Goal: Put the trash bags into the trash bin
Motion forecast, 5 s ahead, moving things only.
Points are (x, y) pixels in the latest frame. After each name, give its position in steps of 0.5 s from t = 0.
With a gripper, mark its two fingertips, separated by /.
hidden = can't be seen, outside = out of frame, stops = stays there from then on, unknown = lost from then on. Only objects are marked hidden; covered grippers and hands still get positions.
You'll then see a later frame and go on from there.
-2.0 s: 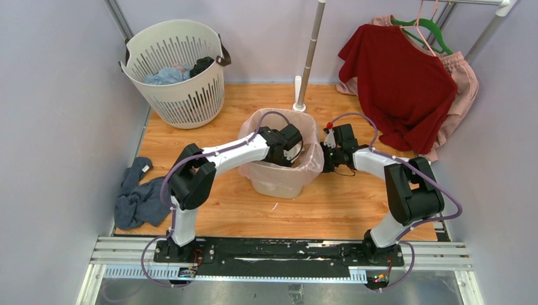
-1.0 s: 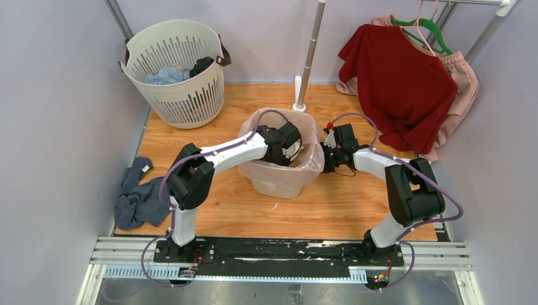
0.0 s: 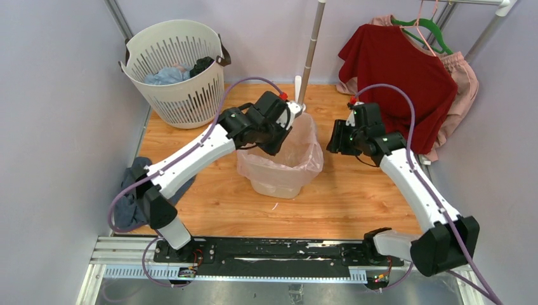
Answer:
robot's left gripper: (275, 147)/(279, 150) (238, 117)/(265, 133) (229, 134)/(254, 147) (232, 137)/(258, 149) (238, 144)/(256, 152) (235, 145)/(259, 156) (244, 149)/(257, 155) (236, 148)/(260, 159) (241, 146)/(264, 157) (230, 139)/(254, 151) (232, 135)/(255, 149)
robot's right gripper: (328, 148)/(339, 149) (317, 139)/(329, 137) (311, 140)/(325, 137) (305, 143)/(319, 140) (312, 142)/(313, 142) (307, 147)/(320, 144) (312, 148)/(312, 148) (309, 156)/(323, 153) (313, 152)/(314, 152) (307, 145)/(323, 140) (312, 151)/(335, 147)

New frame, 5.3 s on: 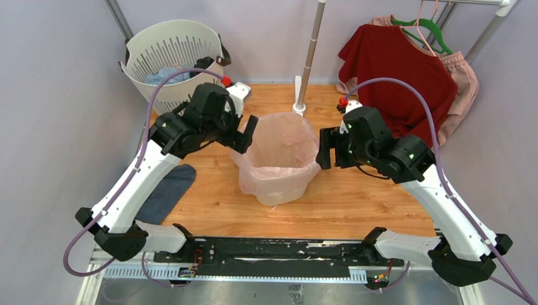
pink translucent trash bag: (278, 154) (278, 154) (276, 154) (273, 160) (261, 173) (277, 156) (284, 157) stops
small white trash bin: (278, 160) (278, 160) (278, 160) (274, 163) (261, 174) (275, 158) (282, 159) stops
robot's left gripper: (226, 127)/(251, 141) (244, 107)/(265, 124) (243, 108)/(263, 124) (238, 111)/(259, 126) (234, 116)/(255, 130) (227, 114)/(249, 129) (226, 121)/(249, 134) (219, 131)/(243, 141) (203, 135)/(230, 140) (196, 157)/(220, 153) (198, 158)/(222, 153)
robot's right gripper: (318, 158)/(341, 154) (312, 156)/(338, 162) (293, 170)/(319, 183) (293, 178)/(308, 190) (299, 174)/(299, 174) (313, 151)/(313, 151) (314, 142)/(314, 142) (302, 139)/(315, 136) (278, 137)/(291, 126) (252, 156)/(263, 144) (242, 157)/(254, 146)

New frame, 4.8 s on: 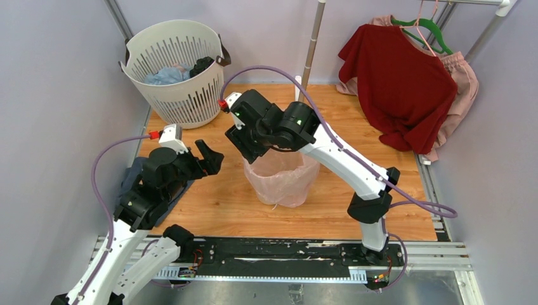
pink translucent trash bag: (281, 157) (281, 157) (281, 157) (282, 144) (287, 138) (292, 132) (293, 132) (294, 133) (294, 134) (291, 136) (292, 139)
small white trash bin: (281, 159) (281, 159) (281, 159) (278, 148) (283, 141) (289, 135) stops
robot's left gripper: (198, 158)/(222, 153) (199, 158)/(223, 153) (200, 158)/(223, 154) (227, 156)/(245, 153) (246, 151)/(258, 145) (255, 148)/(262, 144) (259, 147)/(264, 145) (258, 149)/(262, 147) (266, 158)/(273, 158) (267, 168)/(275, 168) (253, 170)/(263, 169)
robot's right gripper: (245, 155)/(256, 144) (238, 158)/(251, 149) (244, 160)/(246, 159) (249, 150)/(249, 150) (257, 134)/(257, 134) (261, 131)/(261, 131) (266, 130)/(266, 130) (269, 129)/(269, 129) (264, 128)/(264, 128) stops

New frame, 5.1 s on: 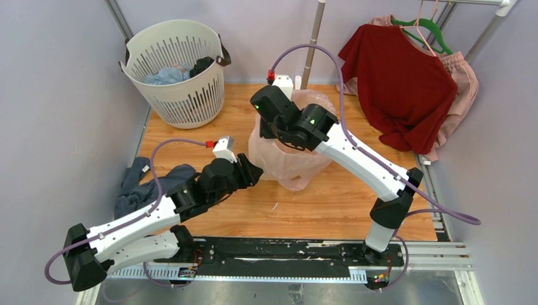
pink translucent trash bag: (293, 139) (294, 139) (294, 139) (295, 138) (297, 138) (304, 141) (311, 150) (294, 154) (286, 157) stops
small white trash bin: (290, 139) (291, 139) (291, 139) (292, 139) (293, 139) (301, 144) (309, 156) (293, 160) (285, 163) stops
robot's left gripper: (252, 170)/(262, 169) (250, 165)/(259, 164) (256, 164)/(266, 163) (258, 163)/(268, 161) (257, 169)/(267, 168) (238, 169)/(250, 169) (217, 173)/(235, 173) (216, 167)/(234, 166) (222, 145)/(244, 146) (235, 130)/(258, 135) (238, 138)/(259, 144)
robot's right gripper: (265, 126)/(265, 126) (268, 126)/(268, 126) (267, 126)/(267, 126) (264, 129)/(264, 129) (268, 128)/(268, 128) (275, 136)/(275, 136) (292, 173)/(292, 173) (282, 188)/(282, 185) (276, 178)/(290, 149) (322, 131)/(341, 129) (316, 146)/(333, 145)

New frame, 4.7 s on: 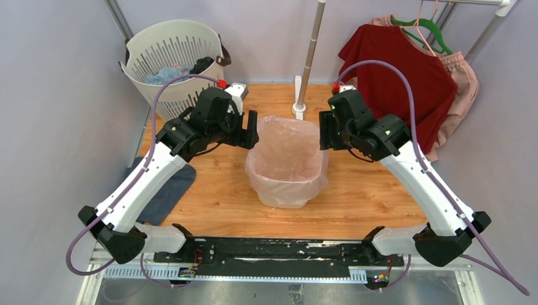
robot's left gripper: (236, 132)/(258, 138) (238, 139)/(259, 145) (242, 143)/(256, 146) (241, 140)/(261, 145) (233, 129)/(259, 135) (205, 129)/(234, 133) (206, 133)/(234, 137) (207, 137)/(235, 141) (208, 137)/(235, 141) stops
robot's right gripper: (322, 141)/(340, 139) (314, 145)/(330, 145) (318, 148)/(318, 148) (313, 145)/(328, 144) (301, 140)/(301, 140) (283, 165)/(283, 165) (290, 180)/(290, 180) (293, 188)/(293, 188) (294, 193)/(294, 193) (287, 178)/(291, 172) (281, 168)/(290, 157)

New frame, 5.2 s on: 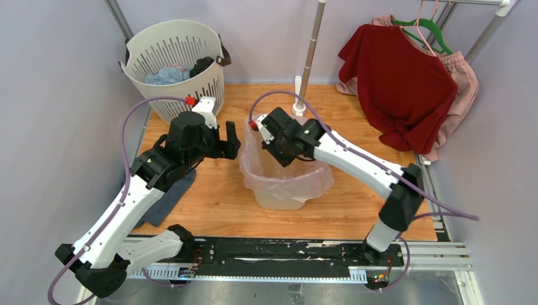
robot's left gripper: (212, 138)/(239, 142) (212, 137)/(239, 141) (216, 135)/(243, 139) (220, 137)/(246, 144) (220, 139)/(246, 146) (220, 139)/(245, 146) (220, 139)/(246, 146) (220, 139)/(246, 146) (223, 136)/(249, 143) stops
robot's right gripper: (280, 162)/(282, 160) (285, 161)/(285, 161) (287, 145)/(298, 137) (322, 149)/(322, 149) (320, 156)/(320, 156) (310, 174)/(313, 172) (315, 175)/(318, 173) (312, 179)/(314, 178) (318, 154)/(330, 148) (315, 150)/(325, 145) (311, 143)/(323, 138)

